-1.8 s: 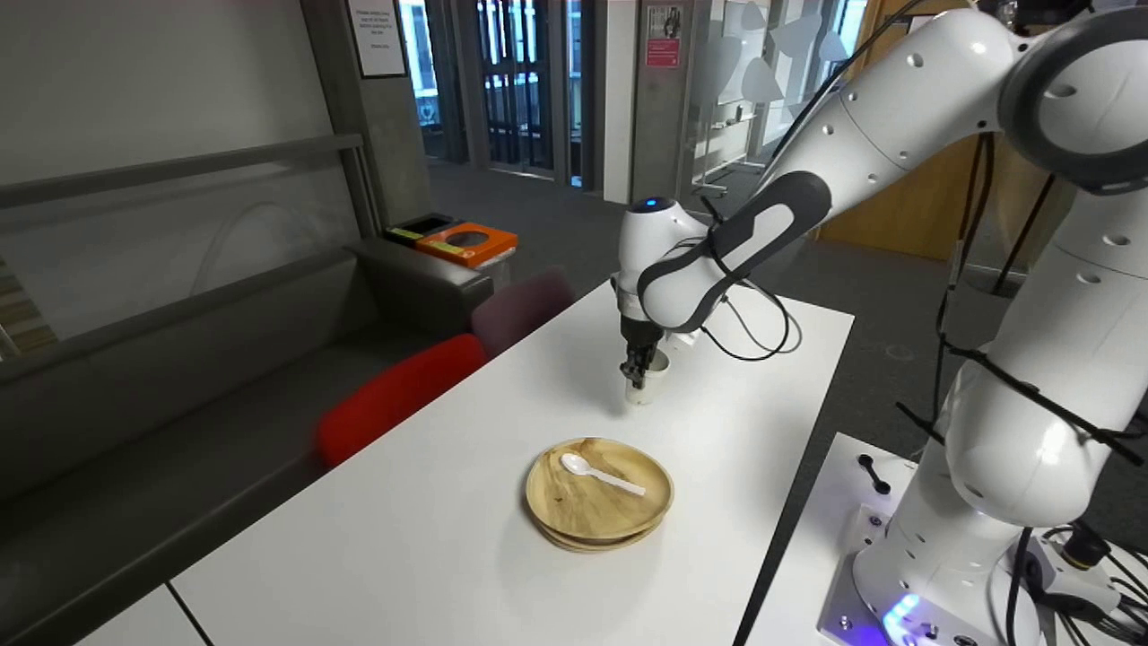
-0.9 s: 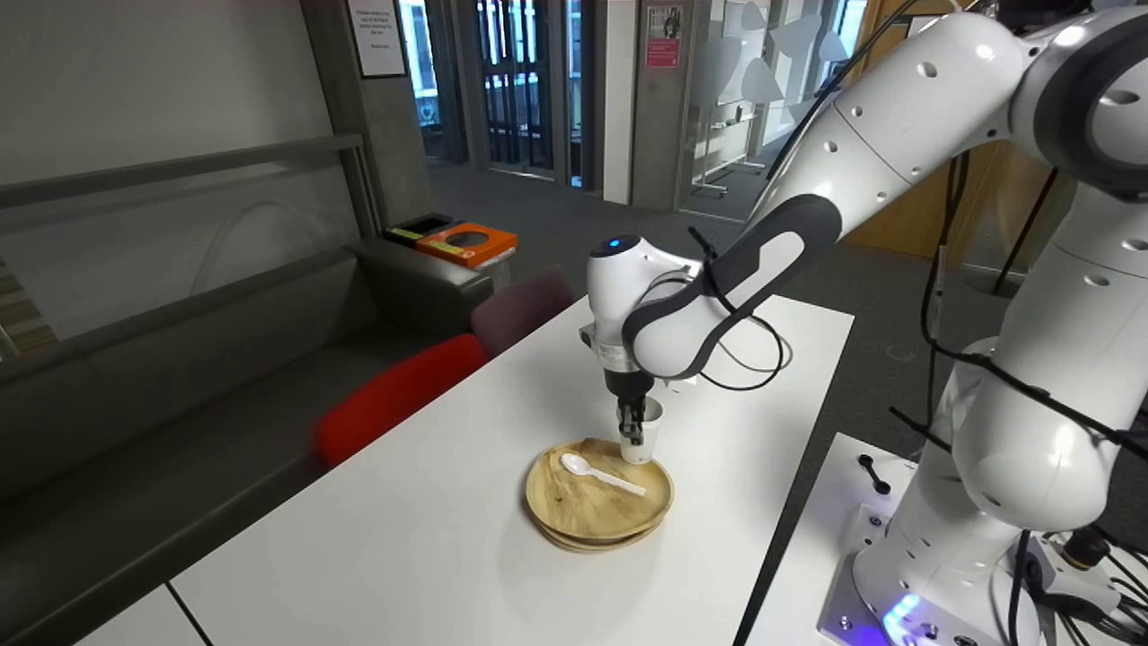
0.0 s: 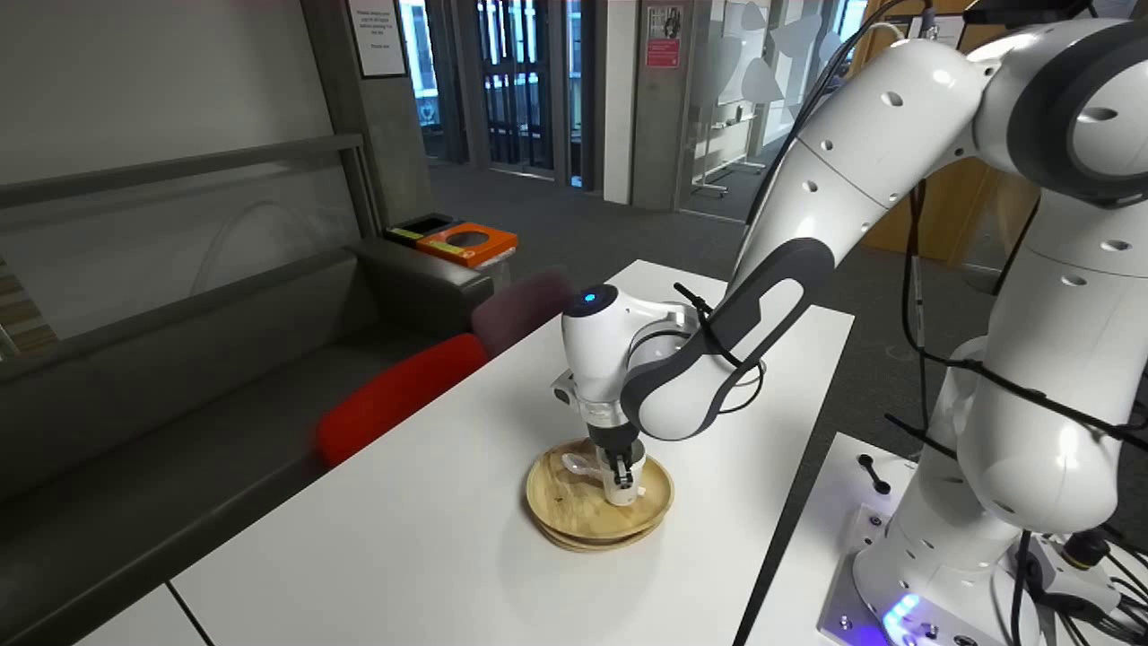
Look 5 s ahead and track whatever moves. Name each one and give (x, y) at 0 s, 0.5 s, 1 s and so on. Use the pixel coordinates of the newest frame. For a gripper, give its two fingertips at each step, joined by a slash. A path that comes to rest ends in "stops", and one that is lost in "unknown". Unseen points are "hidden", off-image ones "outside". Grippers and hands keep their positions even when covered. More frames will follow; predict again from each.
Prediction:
white cup: (622, 474) (607, 475) (601, 479) (597, 481) (596, 479) (594, 475) (591, 473) (583, 468) stops
gripper: (623, 482)/(623, 484) (611, 483)/(611, 485) (606, 492)/(607, 494) (601, 489)/(602, 491) (600, 484)/(604, 498) (594, 470)/(607, 508) (588, 464)/(603, 507) (578, 451)/(594, 496) (570, 425)/(582, 472) (603, 410)/(604, 451) (606, 406)/(607, 447)

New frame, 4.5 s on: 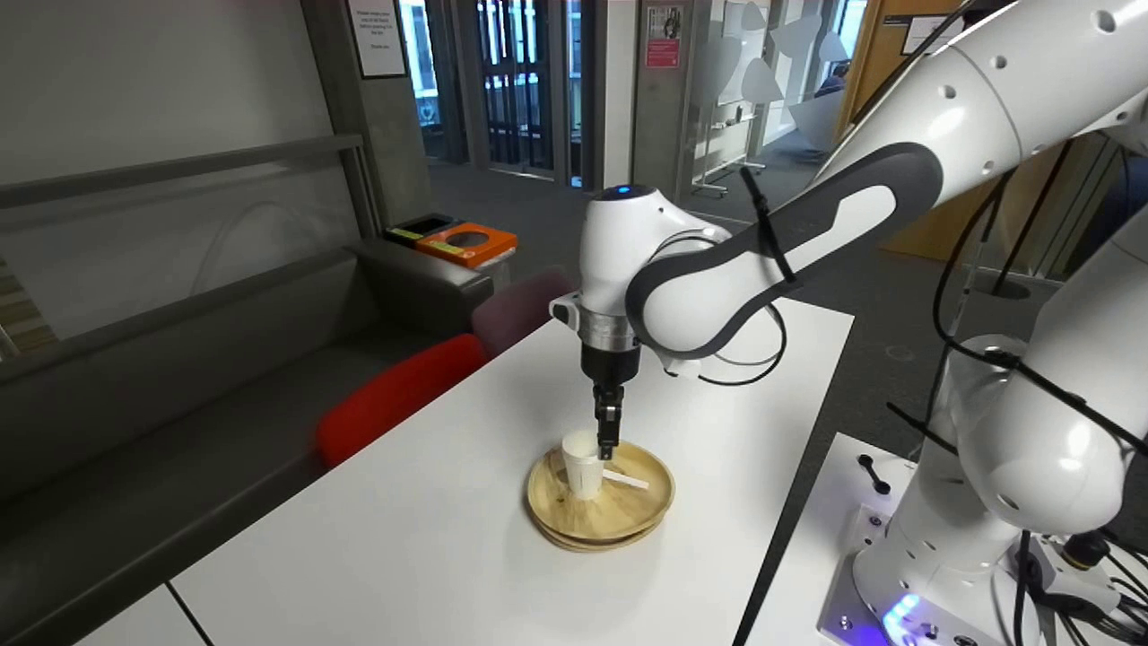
white cup: (583, 465) (583, 465) (583, 465) (583, 465) (585, 466) (583, 467) (577, 468) (570, 450) (584, 426) (617, 400) (650, 375)
gripper: (602, 412)/(604, 454) (606, 406)/(607, 447) (606, 408)/(608, 449) (602, 424)/(603, 463) (583, 436)/(585, 475) (576, 453)/(578, 490) (577, 471)/(577, 488) (571, 468)/(571, 470) (578, 409)/(578, 411) (623, 367)/(622, 369) (648, 367)/(647, 368)

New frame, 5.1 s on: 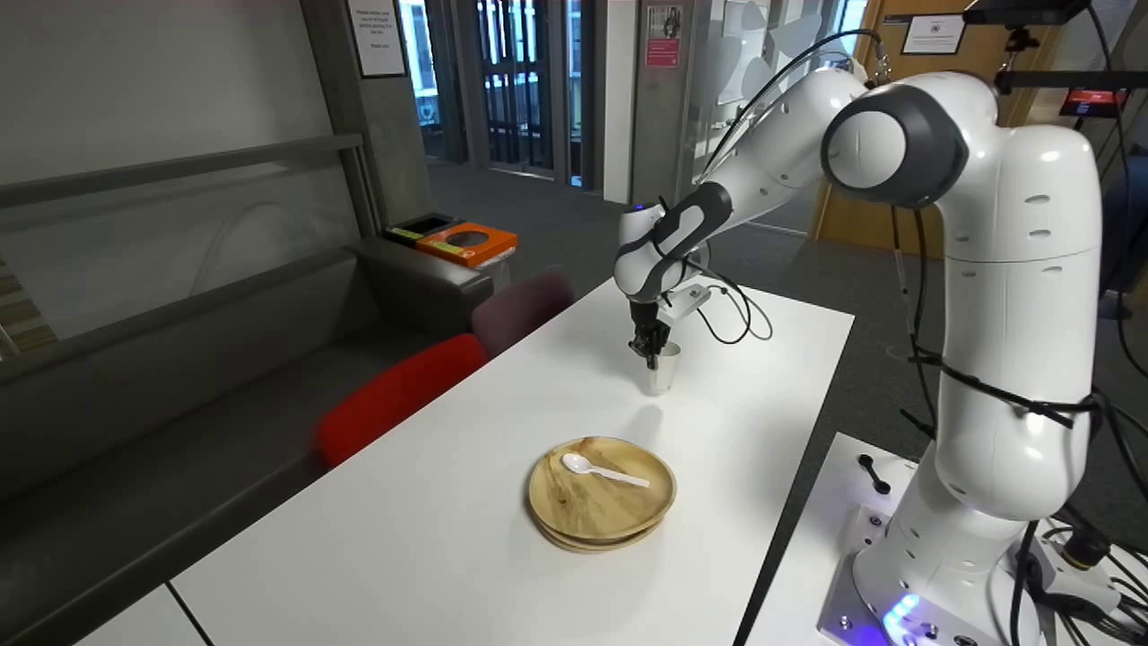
white cup: (658, 368) (645, 368) (631, 369) (619, 370) (619, 370) (619, 370) hidden hidden hidden hidden hidden
gripper: (655, 367)/(653, 368) (660, 358)/(658, 359) (638, 363)/(627, 369) (608, 353)/(583, 369) (587, 337)/(561, 359) (583, 421)/(570, 453) (603, 432)/(602, 467) (609, 438)/(607, 472) (611, 446)/(601, 480) (609, 453)/(593, 484) (600, 463)/(592, 476)

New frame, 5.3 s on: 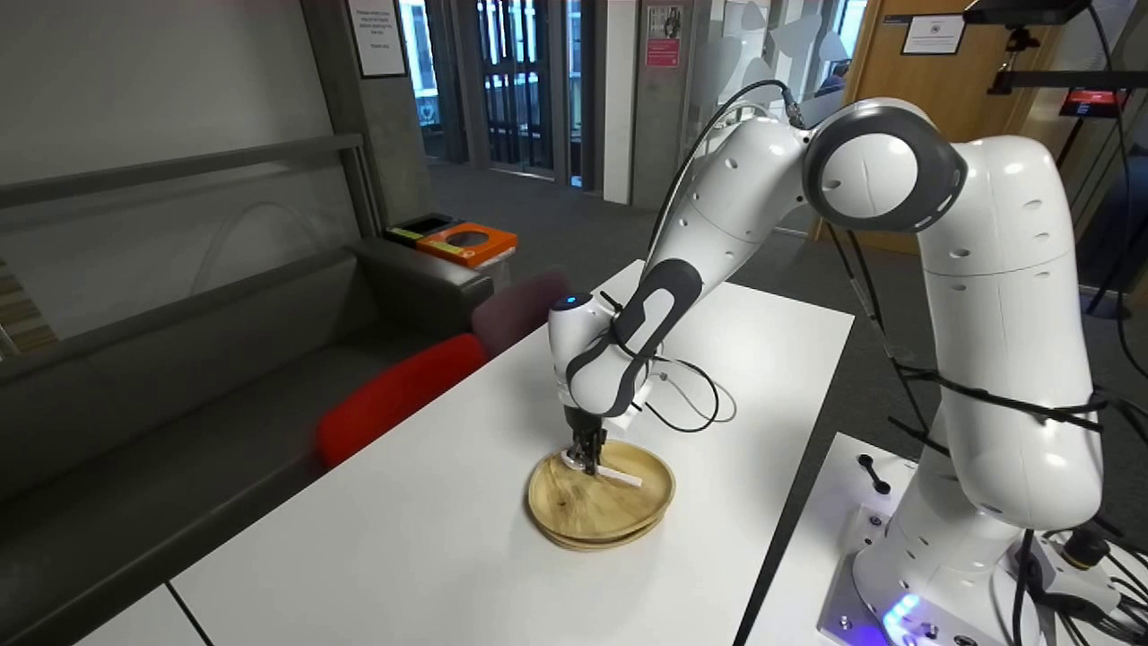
white plastic spoon: (599, 468) (596, 451) (593, 434) (595, 422) (600, 412) (605, 403) (603, 407) (598, 416) stops
gripper: (595, 467)/(593, 471) (593, 468)/(591, 471) (583, 444)/(580, 447) (607, 402)/(604, 405) (614, 379)/(611, 382) (608, 394)/(606, 397) (604, 408)/(602, 411) (599, 415)/(597, 418) (598, 416)/(596, 419) (601, 410)/(591, 426) (587, 390)/(572, 414)

